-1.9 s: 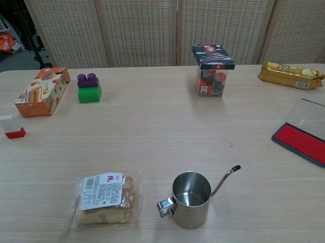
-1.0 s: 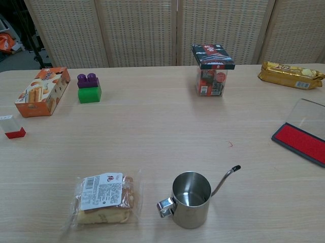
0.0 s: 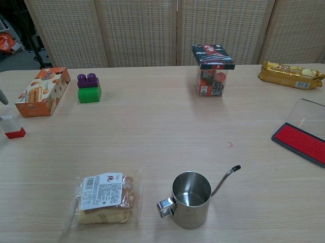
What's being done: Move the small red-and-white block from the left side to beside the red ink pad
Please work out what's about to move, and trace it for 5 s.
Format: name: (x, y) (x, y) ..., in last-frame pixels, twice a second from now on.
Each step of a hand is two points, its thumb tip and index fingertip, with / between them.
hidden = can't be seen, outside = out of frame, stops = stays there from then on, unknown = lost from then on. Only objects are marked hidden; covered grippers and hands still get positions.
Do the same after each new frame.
small red-and-white block: (12, 127) (12, 127) (11, 127) (50, 100) (138, 97) (160, 110) (163, 116) (162, 121) stops
left robot hand: (2, 119)/(6, 103) (6, 125)/(9, 111) (7, 124)/(10, 115) (44, 96)/(48, 86) (136, 93)/(140, 84) (158, 106)/(162, 98) (161, 113)/(165, 105) (161, 118)/(168, 100) (149, 108)/(161, 76) (58, 72)/(67, 18) outside

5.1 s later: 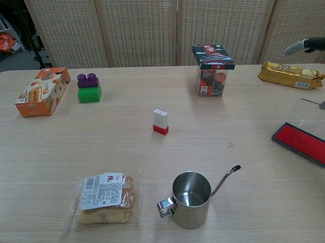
small red-and-white block: (160, 122) (160, 122) (160, 122) (160, 122) (160, 122) (160, 122) hidden (163, 117) (166, 105) (250, 93) (303, 114)
right robot hand: (320, 107)/(286, 53) (210, 128)/(196, 87) (165, 125)/(162, 95) (160, 118)/(159, 90) (159, 120)/(162, 103) (156, 121)/(161, 110) (158, 120)/(162, 111) (164, 114)/(165, 104) (168, 103)/(168, 93) (254, 90)/(254, 80) (309, 110)/(308, 100)

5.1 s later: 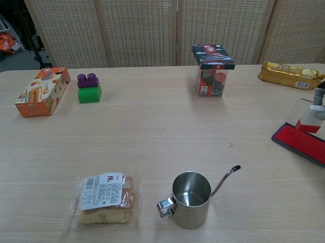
small red-and-white block: (311, 119) (313, 128) (310, 133) (308, 137) (308, 137) (302, 132) (274, 119) (252, 140) (254, 145) stops
right robot hand: (317, 116)/(317, 105) (319, 125)/(318, 116) (316, 130)/(316, 121) (314, 134)/(314, 125) (313, 134)/(313, 125) (307, 129)/(307, 120) (278, 117)/(277, 106) (255, 138)/(254, 128) (258, 144)/(256, 134) (258, 145)/(255, 135) (257, 146)/(252, 136)

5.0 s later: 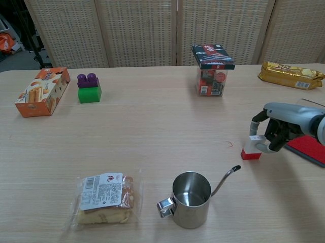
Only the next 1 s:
right robot hand: (257, 146)/(252, 136) (259, 137)/(249, 131) (258, 138)/(248, 132)

